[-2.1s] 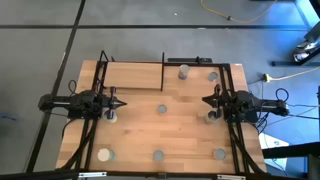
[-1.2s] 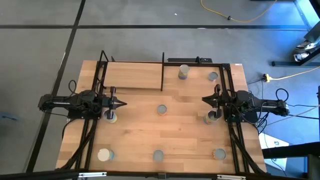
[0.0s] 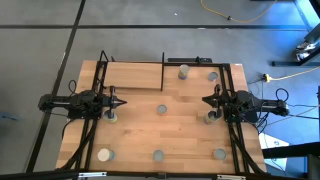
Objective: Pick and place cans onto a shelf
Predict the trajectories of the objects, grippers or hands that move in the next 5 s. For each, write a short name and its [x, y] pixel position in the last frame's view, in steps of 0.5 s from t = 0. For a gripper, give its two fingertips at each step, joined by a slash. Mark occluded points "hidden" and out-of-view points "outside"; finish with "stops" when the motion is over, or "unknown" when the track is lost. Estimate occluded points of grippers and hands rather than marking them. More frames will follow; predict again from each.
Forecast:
robot's left gripper: [127, 102]/[127, 102] [127, 96]/[127, 96] [119, 86]/[119, 86] [118, 87]/[118, 87] [115, 98]/[115, 98] [112, 103]/[112, 103] [111, 105]/[111, 105] [109, 111]/[111, 112] [114, 115]/[115, 116] [113, 117]/[115, 117] [113, 118]/[114, 119]
robot's right gripper: [202, 99]/[202, 98] [202, 98]/[202, 97] [207, 95]/[207, 93] [213, 90]/[213, 88] [206, 85]/[206, 84] stops

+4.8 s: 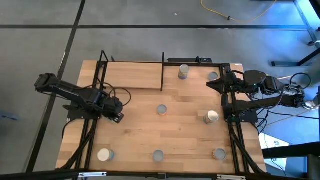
green and yellow can: [110, 116] hidden hidden hidden hidden [122, 102] [125, 98] [125, 98] [122, 102] [118, 106] [114, 111]
robot's left gripper: [113, 118]/[114, 119] [112, 120]/[113, 121] [113, 121]/[114, 122] [116, 118]/[118, 119] [114, 102]/[116, 103] [102, 98]/[104, 98] [103, 97]/[104, 98] [103, 97]/[104, 97] [102, 98]/[104, 99] [103, 100]/[105, 101] [109, 105]/[111, 105]
robot's right gripper: [206, 85]/[206, 84] [206, 85]/[206, 83] [205, 84]/[205, 82] [204, 83]/[204, 81] [183, 83]/[183, 82] [161, 91]/[161, 90] [158, 87]/[158, 86] [149, 101]/[149, 100] [143, 105]/[143, 103] stops

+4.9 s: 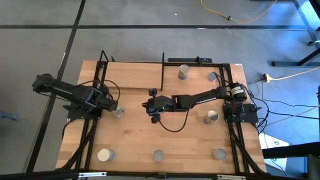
green and yellow can: [114, 110] [112, 113] [110, 118] [110, 124] [110, 130] [110, 137] [109, 143] stops
robot's left gripper: [107, 104]/[109, 104] [109, 105]/[111, 105] [110, 108]/[112, 109] [117, 111]/[119, 111] [116, 111]/[117, 112] [102, 117]/[103, 118] [98, 119]/[99, 120] stops
robot's right gripper: [142, 105]/[142, 104] [142, 105]/[142, 104] [142, 105]/[142, 104] [142, 108]/[142, 107] [138, 119]/[138, 117] [123, 129]/[123, 128] [122, 135]/[122, 134] [123, 135]/[123, 134] [123, 138]/[121, 135] [121, 140]/[120, 137] [121, 142]/[120, 139]

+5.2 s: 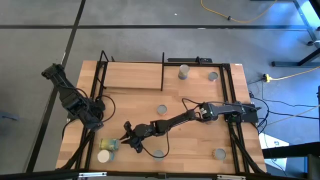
robot's left gripper: [98, 119]/[99, 120] [101, 124]/[102, 126] [94, 139]/[95, 141] [96, 142]/[96, 144] [95, 142]/[95, 144] [97, 142]/[98, 144] [100, 143]/[100, 144] [103, 142]/[103, 143] stops

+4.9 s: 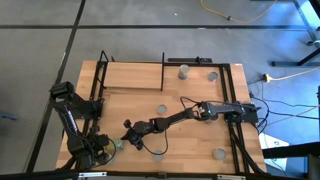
green and yellow can: [114, 145] [116, 140] [119, 134] [128, 122] [137, 110] [142, 106] stops
robot's left gripper: [104, 141]/[105, 143] [104, 141]/[105, 143] [101, 137]/[102, 139] [102, 136]/[103, 137] [104, 133]/[105, 135] [104, 133]/[105, 135] [109, 132]/[110, 134] [122, 126]/[123, 127] [127, 116]/[128, 116] [126, 113]/[127, 113] [130, 112]/[131, 112]
robot's right gripper: [121, 139]/[121, 139] [120, 134]/[120, 134] [121, 128]/[121, 128] [125, 111]/[125, 111] [129, 93]/[129, 93] [130, 95]/[130, 95] [137, 99]/[137, 98] [153, 100]/[153, 100] [156, 99]/[156, 99] stops

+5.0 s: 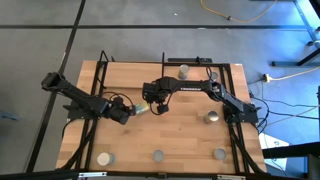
robot's left gripper: [130, 112]/[131, 112] [133, 112]/[134, 112] [133, 111]/[134, 111] [133, 109]/[134, 109] stops
robot's right gripper: [158, 100]/[157, 99] [155, 99]/[155, 99] [154, 103]/[154, 103] [151, 106]/[151, 105] [149, 106]/[149, 106] [148, 107]/[147, 107] [146, 107]/[146, 107] [146, 106]/[145, 106] [151, 104]/[151, 103] [150, 108]/[150, 108] [148, 108]/[148, 108]

